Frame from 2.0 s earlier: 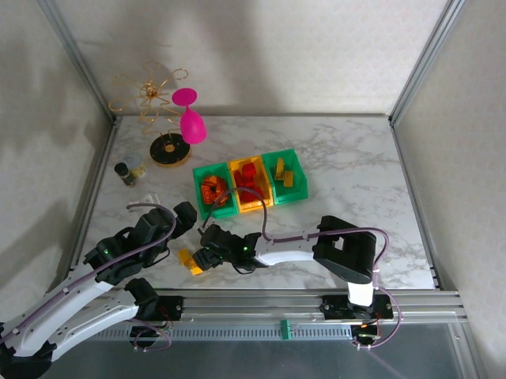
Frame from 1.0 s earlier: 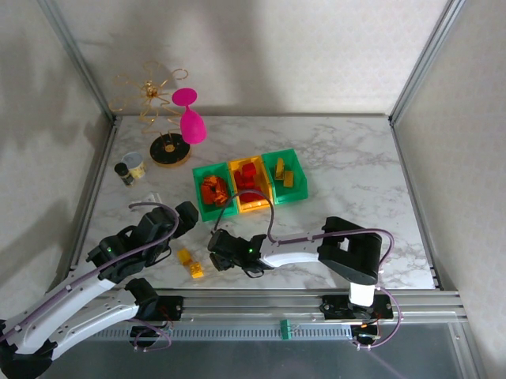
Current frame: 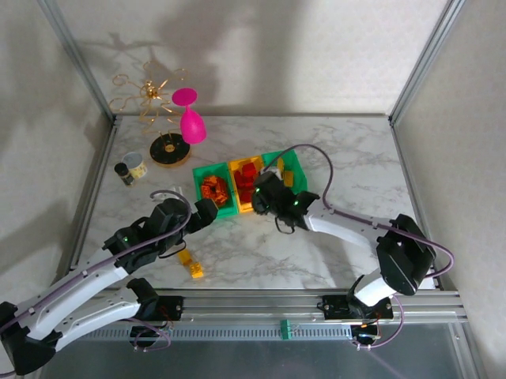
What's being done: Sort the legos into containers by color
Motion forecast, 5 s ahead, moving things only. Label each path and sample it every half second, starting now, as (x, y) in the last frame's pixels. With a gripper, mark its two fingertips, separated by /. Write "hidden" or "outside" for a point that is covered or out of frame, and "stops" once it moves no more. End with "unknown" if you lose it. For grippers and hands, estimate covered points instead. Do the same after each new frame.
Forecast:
robot's left gripper: (187, 216)/(211, 204) (200, 213)/(225, 202) (197, 210)/(222, 200) (181, 215)/(205, 202) (165, 222)/(189, 206) (158, 219)/(182, 202) (155, 218)/(178, 201) (155, 218)/(178, 201) (156, 218)/(179, 201) (174, 214)/(198, 199) (194, 207)/(218, 196)
robot's right gripper: (257, 199)/(266, 198) (281, 170)/(291, 170) (275, 164)/(290, 164) (244, 203)/(263, 196) (211, 253)/(230, 237) (189, 277)/(207, 256) (186, 275)/(203, 257) (197, 268)/(204, 261) (203, 252)/(210, 246) (268, 190)/(276, 189) (288, 166)/(296, 166)

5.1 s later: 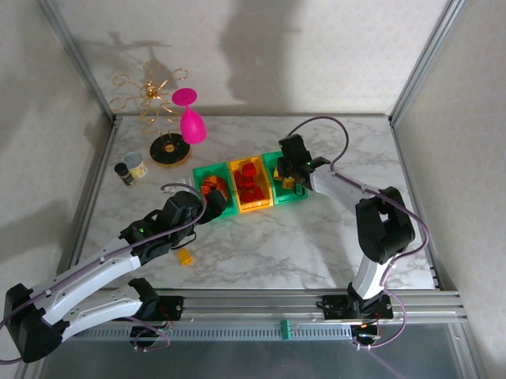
robot's left gripper: (194, 206)/(219, 195) (192, 205)/(216, 194) (178, 210)/(202, 195) (160, 215)/(183, 198) (152, 216)/(175, 199) (150, 216)/(173, 198) (150, 215)/(173, 198) (152, 215)/(175, 198) (164, 211)/(189, 195) (192, 202)/(218, 190) (200, 200)/(226, 190)
robot's right gripper: (284, 165)/(293, 165) (278, 161)/(294, 161) (240, 201)/(260, 194) (200, 248)/(219, 233) (179, 261)/(197, 244) (179, 263)/(196, 246) (183, 259)/(195, 246) (190, 256)/(196, 249) (228, 214)/(236, 211) (281, 176)/(289, 176) (275, 167)/(289, 167)

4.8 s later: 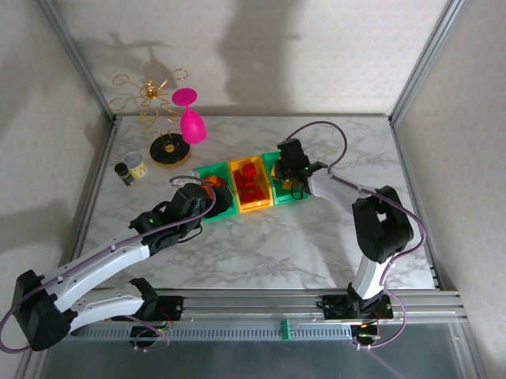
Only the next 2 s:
robot's left gripper: (199, 201)/(225, 191) (190, 193)/(215, 182) (121, 195)/(143, 172) (125, 201)/(150, 185) (134, 187)/(161, 177)
robot's right gripper: (281, 167)/(289, 168) (275, 151)/(302, 151) (364, 166)/(389, 181) (354, 177)/(379, 187) (338, 182)/(365, 185)

